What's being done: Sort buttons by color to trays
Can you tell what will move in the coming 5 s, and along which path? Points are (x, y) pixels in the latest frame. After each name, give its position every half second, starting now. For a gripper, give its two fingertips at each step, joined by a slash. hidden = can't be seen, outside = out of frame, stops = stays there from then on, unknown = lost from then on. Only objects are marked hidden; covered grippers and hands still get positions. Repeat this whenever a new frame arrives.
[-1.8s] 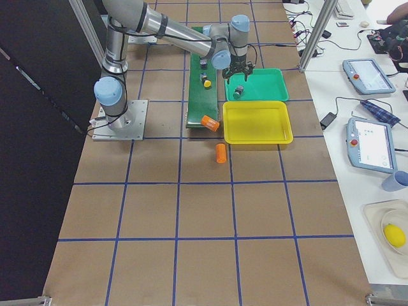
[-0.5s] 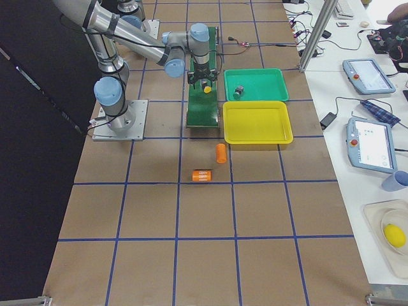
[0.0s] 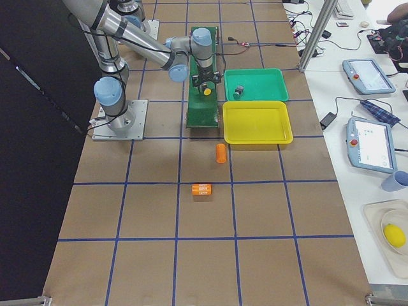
orange cylinder with white lettering: (201, 189) (201, 203) (201, 216) (201, 227) stops
yellow push button: (206, 89) (220, 98) (233, 107) (244, 114) (244, 118) stops
green push button: hidden hidden hidden hidden hidden hidden hidden (203, 84) (204, 84) (205, 84) (222, 82)
robot's right gripper: (202, 92)/(214, 90) (209, 90)/(215, 89) (230, 98)/(236, 98) (240, 115)/(248, 115) (234, 109)/(251, 107) (209, 90)/(226, 88) (196, 88)/(212, 86) (193, 87)/(209, 86) (193, 91)/(205, 91) (204, 90)/(211, 89) (232, 75)/(239, 74)

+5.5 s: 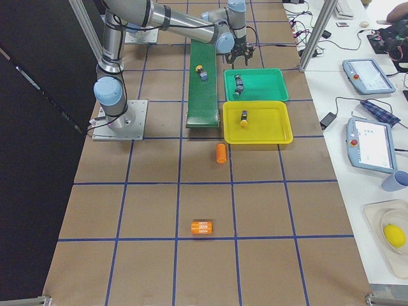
yellow push button: (201, 73) (201, 75) (201, 77) (202, 79) (202, 82) (202, 84) (205, 85) (207, 86) (211, 87) (235, 98) (250, 107)
robot's right gripper: (234, 69)/(244, 67) (229, 73)/(245, 70) (217, 86)/(234, 84) (201, 93)/(218, 93) (196, 94)/(213, 93) (195, 90)/(211, 88) (195, 91)/(211, 89) (196, 91)/(209, 89) (205, 90)/(212, 89) (233, 93)/(241, 91) (246, 111)/(254, 110)

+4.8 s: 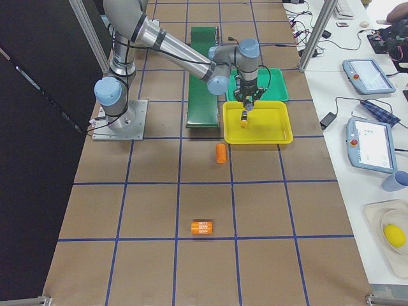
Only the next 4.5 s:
yellow push button: (248, 104) (253, 110) (258, 116) (260, 119) stops
robot's right gripper: (244, 106)/(252, 105) (243, 111)/(255, 110) (226, 94)/(244, 94) (206, 74)/(224, 75) (205, 53)/(221, 60) (209, 37)/(216, 49) (212, 34)/(214, 46) stops

